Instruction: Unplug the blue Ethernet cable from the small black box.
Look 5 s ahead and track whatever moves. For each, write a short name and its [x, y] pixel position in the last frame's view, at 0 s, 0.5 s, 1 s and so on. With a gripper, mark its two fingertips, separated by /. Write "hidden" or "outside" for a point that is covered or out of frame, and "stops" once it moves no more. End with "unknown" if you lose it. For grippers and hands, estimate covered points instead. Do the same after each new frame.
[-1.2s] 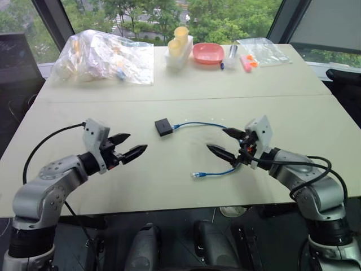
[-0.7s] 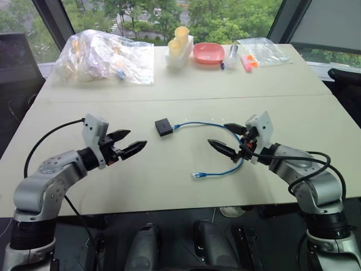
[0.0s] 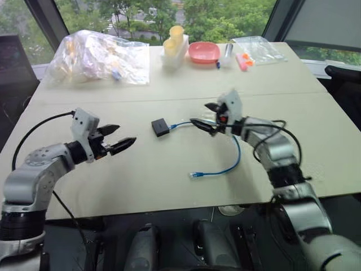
small black box: [160, 127] [157, 128] [152, 127] [148, 115] [164, 108] [180, 101] [183, 101] [186, 98] [187, 94] stops
blue Ethernet cable: [213, 146] [210, 147] [206, 147] [205, 147] [214, 145] [223, 144] [226, 145] [227, 142] [229, 140] [233, 138] [235, 138]
left gripper: [120, 126]/[136, 138] [115, 145]/[128, 158] [89, 139]/[105, 151] [99, 122]/[114, 133] [136, 110]/[145, 118] [173, 98]/[175, 103] [181, 97]/[182, 101] [182, 94]/[184, 98] [183, 92]/[184, 93] stops
right gripper: [204, 105]/[190, 120] [178, 115]/[169, 130] [169, 125]/[164, 133] [162, 120]/[161, 122] [179, 113]/[178, 117] [196, 107]/[194, 111] [199, 108]/[197, 112] [199, 103]/[194, 106] [198, 99]/[192, 100] [197, 98]/[193, 98] [197, 97]/[194, 98]

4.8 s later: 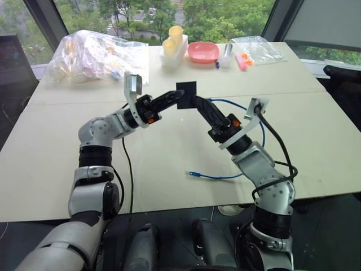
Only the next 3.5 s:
small black box: [186, 95] [185, 94] [185, 92] [189, 99] [199, 108] [209, 117] [207, 123] [204, 127]
blue Ethernet cable: [235, 138] [236, 138] [238, 138] [240, 143] [244, 154] [248, 164] stops
left gripper: [183, 94]/[184, 91] [182, 92]/[183, 90] [181, 91]/[182, 88] [186, 97]/[188, 96] [198, 105]/[200, 107] [209, 114]/[212, 119] [183, 113]/[192, 121] [149, 110]/[166, 121]
right gripper: [197, 97]/[194, 98] [197, 96]/[195, 98] [198, 96]/[196, 97] [208, 104]/[202, 104] [226, 116]/[213, 116] [244, 129]/[225, 127] [250, 128]/[229, 131] [258, 126]/[235, 134]

